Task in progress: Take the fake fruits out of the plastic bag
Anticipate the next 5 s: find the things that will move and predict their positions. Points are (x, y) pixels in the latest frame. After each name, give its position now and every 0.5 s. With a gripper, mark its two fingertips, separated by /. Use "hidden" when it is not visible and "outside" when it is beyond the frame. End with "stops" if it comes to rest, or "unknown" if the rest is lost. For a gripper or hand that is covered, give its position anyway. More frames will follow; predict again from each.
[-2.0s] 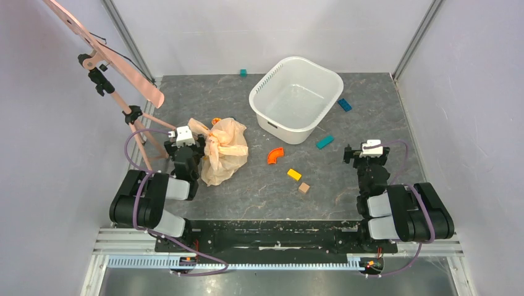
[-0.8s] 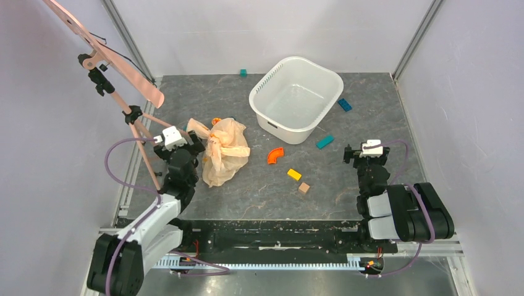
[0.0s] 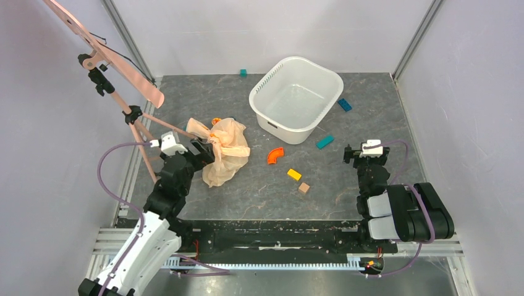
peach plastic bag: (223, 151) (225, 152) (224, 152) (223, 152) (224, 152) (231, 154) (250, 164) (262, 175) stops
orange curved toy piece: (275, 155) (275, 155) (275, 155) (275, 155) (275, 155) (275, 155) (277, 155) (288, 160) stops
robot's left gripper: (191, 152)/(211, 144) (204, 157)/(225, 152) (204, 152)/(225, 148) (206, 160)/(225, 156) (220, 159)/(221, 158) (230, 159)/(230, 159) (248, 169)/(248, 169) (261, 187)/(261, 187) (264, 191)/(264, 191) stops
robot's right gripper: (348, 143)/(373, 143) (348, 143)/(373, 143) (348, 143)/(373, 143) (348, 143)/(373, 143) (348, 143)/(373, 143) (357, 148)/(382, 152) (342, 132)/(366, 132) (294, 162)/(309, 147) (284, 181)/(291, 163) (279, 182)/(283, 161) (276, 179)/(277, 161)

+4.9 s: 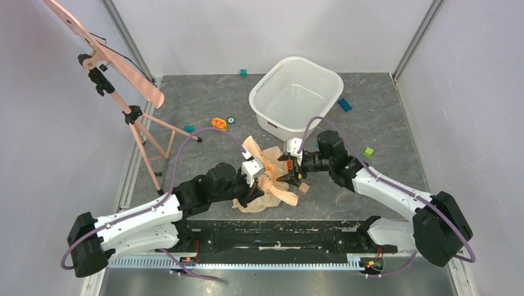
peach plastic bag: (264, 178) (263, 177) (268, 169) (275, 171) stops
orange curved toy piece: (290, 162) hidden (300, 172) stops
robot's left gripper: (264, 193)/(264, 193) (261, 190)/(261, 190) (249, 177)/(249, 177) (240, 177)/(240, 177) (240, 179)/(240, 179) (244, 181)/(244, 181) (244, 181)/(244, 181) (240, 178)/(240, 178) (230, 172)/(250, 183) (254, 156)/(273, 173) (266, 153)/(284, 172)
robot's right gripper: (276, 179)/(277, 161) (276, 169)/(276, 169) (294, 154)/(294, 154) (319, 156)/(319, 156) (313, 160)/(329, 153) (295, 170)/(303, 148) (295, 156)/(297, 149) (310, 136)/(310, 136) (305, 142)/(306, 142) (299, 143)/(300, 143) (297, 143)/(297, 143)

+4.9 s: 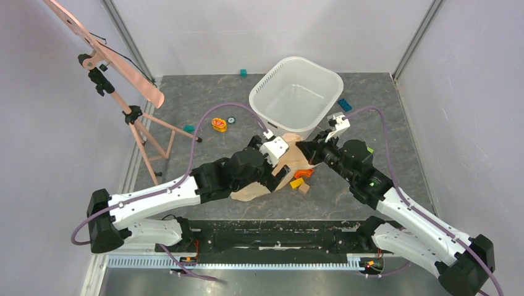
peach plastic bag: (273, 169) (273, 168) (277, 166) (288, 160) (289, 162) (289, 163) (290, 164) (278, 168) (273, 173) (273, 171) (274, 154)
robot's left gripper: (266, 154)/(284, 173) (268, 143)/(283, 158) (263, 140)/(269, 146) (253, 152)/(264, 163) (278, 149)/(291, 173) (287, 134)/(301, 154) (293, 139)/(295, 142) (273, 137)/(273, 137) (273, 146)/(273, 146) (271, 147)/(271, 147) (263, 122)/(263, 122)
robot's right gripper: (297, 142)/(297, 142) (296, 144)/(296, 144) (308, 139)/(308, 139) (321, 142)/(321, 142) (318, 144)/(319, 144) (316, 146)/(316, 146) (317, 147)/(317, 147) (320, 147)/(322, 147) (297, 160)/(311, 142) (288, 145)/(301, 126) (303, 106)/(303, 106)

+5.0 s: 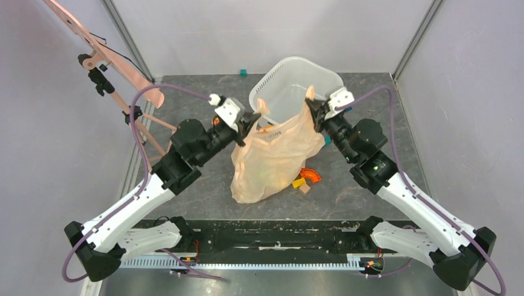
peach plastic bag: (274, 153) (286, 151) (284, 168) (282, 170) (282, 172) (282, 172) (281, 172) (278, 174) stops
robot's left gripper: (261, 114)/(261, 114) (262, 131)/(262, 131) (258, 149)/(258, 149) (260, 150)/(260, 150) (259, 149)/(259, 149) (258, 148)/(258, 148) (257, 148)/(257, 148) (248, 150)/(248, 151) (226, 127)/(244, 142) (211, 137)/(235, 141) (210, 139)/(232, 146)
robot's right gripper: (307, 98)/(307, 98) (332, 115)/(332, 115) (323, 134)/(345, 126) (313, 97)/(323, 89) (271, 144)/(271, 144) (274, 159)/(274, 159) (281, 163)/(281, 163) (302, 171)/(302, 171) (292, 169)/(292, 168) stops

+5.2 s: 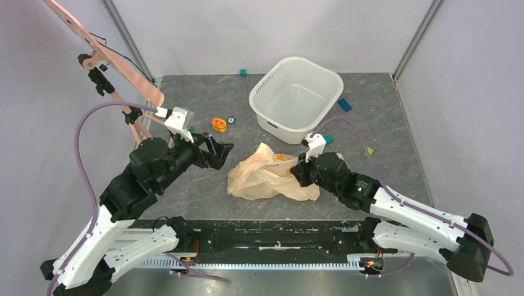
peach plastic bag: (277, 174) (277, 174) (277, 174) (277, 174) (278, 175) (278, 174) (273, 178) (267, 185) (270, 185) (265, 186) (263, 181)
robot's left gripper: (209, 136)/(233, 143) (221, 135)/(236, 141) (276, 155)/(279, 157) (302, 173)/(302, 173) (290, 171)/(290, 171) (288, 170)/(288, 170) (266, 179)/(266, 179) (255, 184)/(255, 184) (260, 182)/(260, 182) (254, 184)/(254, 184) (249, 191)/(249, 191)
robot's right gripper: (291, 169)/(291, 169) (291, 169)/(291, 169) (290, 169)/(290, 169) (291, 168)/(291, 168) (292, 170)/(292, 170) (292, 171)/(292, 171) (295, 172)/(296, 172) (292, 177)/(292, 177) (260, 190)/(260, 190) (255, 188)/(255, 188) (266, 178)/(266, 178)

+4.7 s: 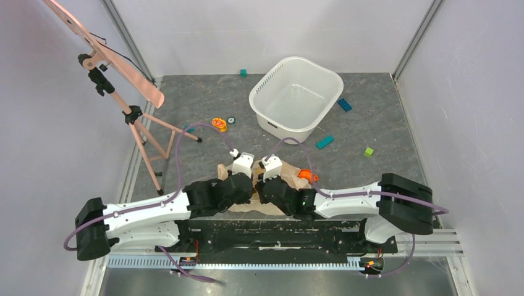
peach plastic bag: (262, 186) (264, 177) (265, 176) (263, 177) (262, 176) (262, 171) (264, 169) (264, 168) (263, 168) stops
robot's right gripper: (256, 184)/(256, 184) (274, 169)/(274, 169) (278, 162)/(278, 162) (257, 187)/(257, 187) (257, 178)/(257, 178) (271, 160)/(271, 160) (274, 153)/(274, 153) (260, 175)/(260, 175) (256, 172)/(257, 172) (256, 171)/(256, 171) (256, 182)/(256, 182)

